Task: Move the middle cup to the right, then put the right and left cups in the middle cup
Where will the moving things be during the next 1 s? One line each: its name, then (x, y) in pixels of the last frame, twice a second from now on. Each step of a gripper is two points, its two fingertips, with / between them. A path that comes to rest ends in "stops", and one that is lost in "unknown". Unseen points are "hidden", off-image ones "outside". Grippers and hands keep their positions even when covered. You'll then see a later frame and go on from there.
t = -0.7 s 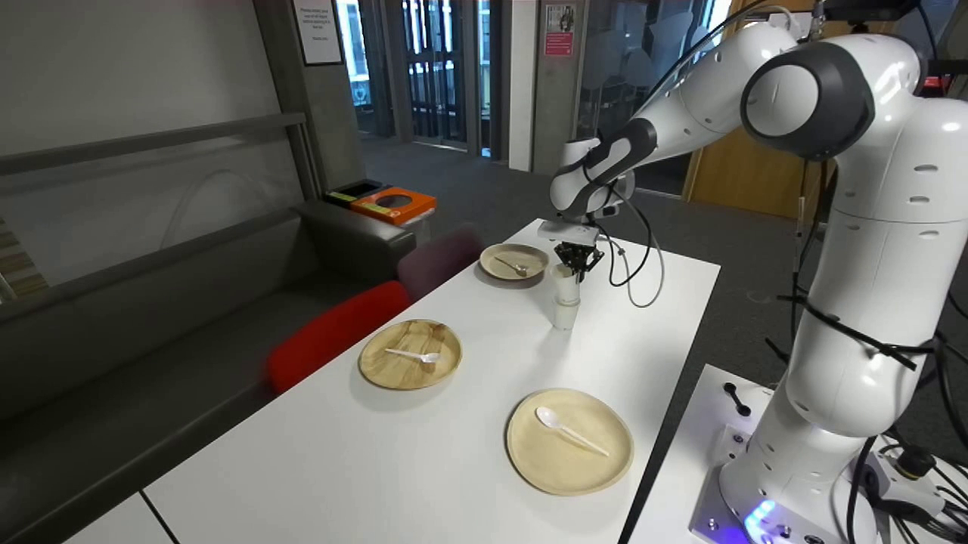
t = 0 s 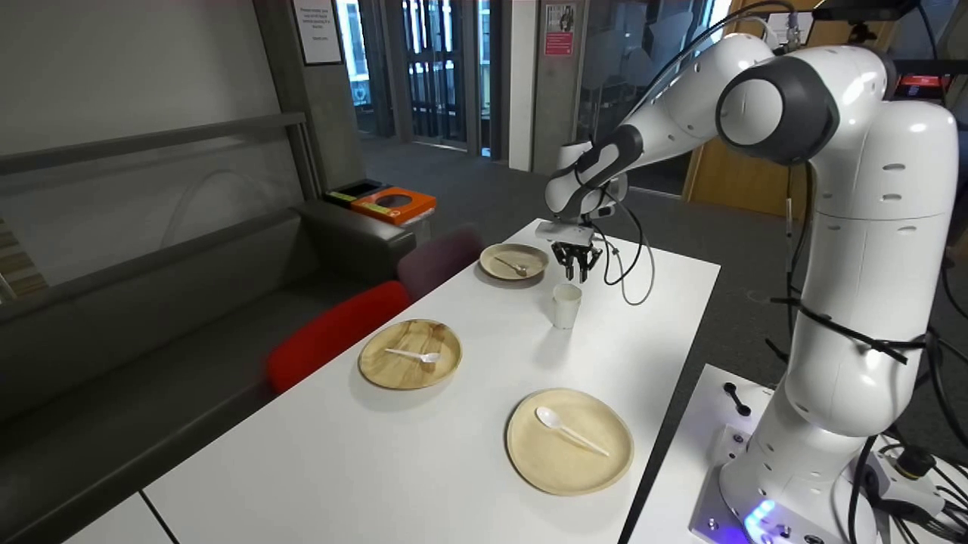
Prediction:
gripper: (583, 282)/(572, 279) (578, 284)/(550, 279) (528, 308)/(491, 308)

